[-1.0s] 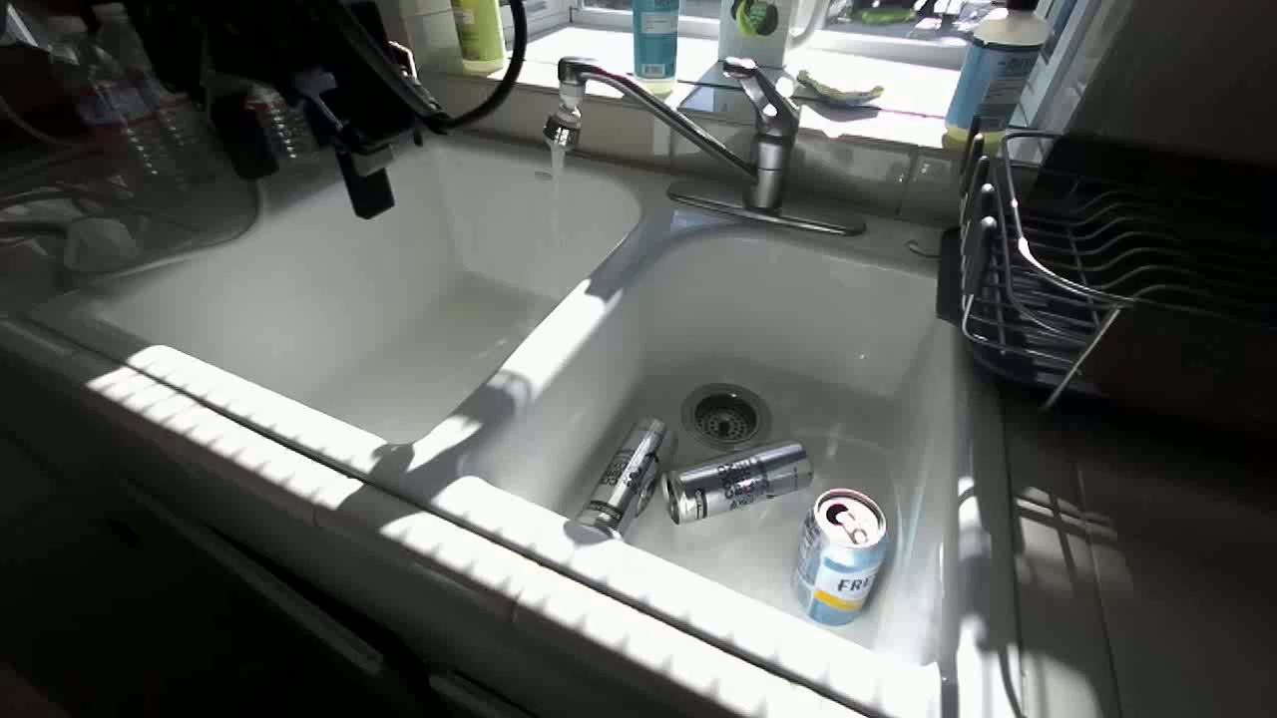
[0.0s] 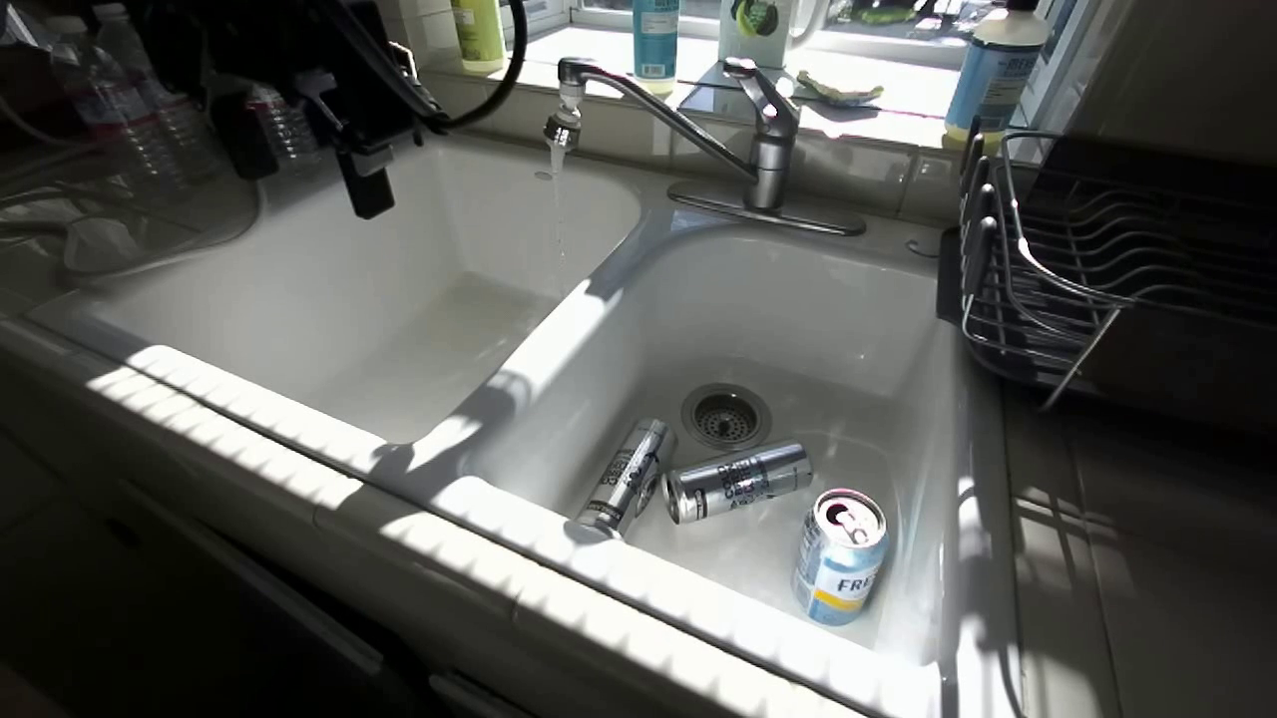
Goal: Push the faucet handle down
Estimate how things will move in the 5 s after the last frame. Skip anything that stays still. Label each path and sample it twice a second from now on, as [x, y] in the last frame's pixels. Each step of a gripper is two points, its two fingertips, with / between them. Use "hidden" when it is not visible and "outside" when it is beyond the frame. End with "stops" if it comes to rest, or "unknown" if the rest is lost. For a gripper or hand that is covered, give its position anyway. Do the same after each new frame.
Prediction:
gripper: [376, 211]/[268, 178] [430, 206]/[337, 162] [631, 131]/[558, 63] [698, 98]/[645, 20] [699, 93]/[646, 14] [733, 92]/[687, 2] [753, 88]/outside [778, 117]/[755, 19] [754, 113]/[743, 16] [742, 134]/[736, 41] [727, 146]/[724, 52]

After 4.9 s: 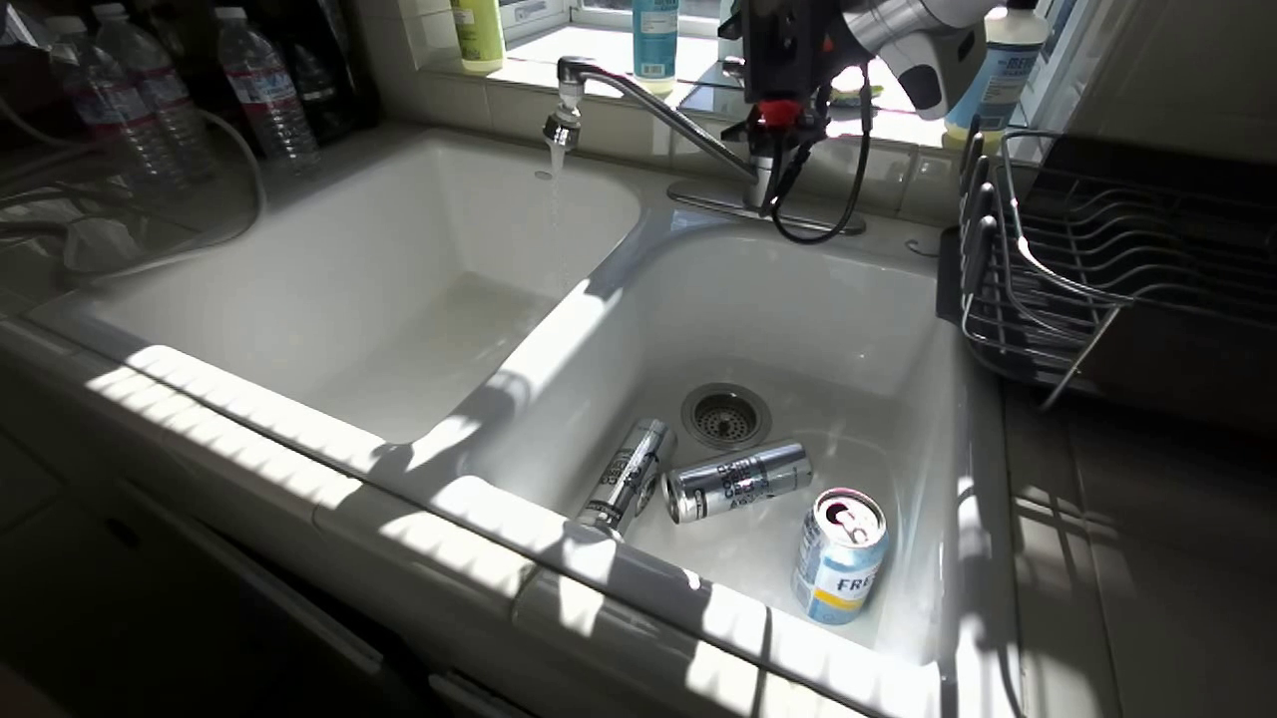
gripper: [727, 140]/[723, 46] [729, 161]/[728, 67] [729, 178]/[730, 85] [731, 187]/[735, 94] [729, 193]/[733, 100] [729, 194]/[733, 102] [730, 191]/[733, 98] [734, 167]/[728, 70] [728, 116]/[696, 16] [677, 55]/outside [653, 19]/outside

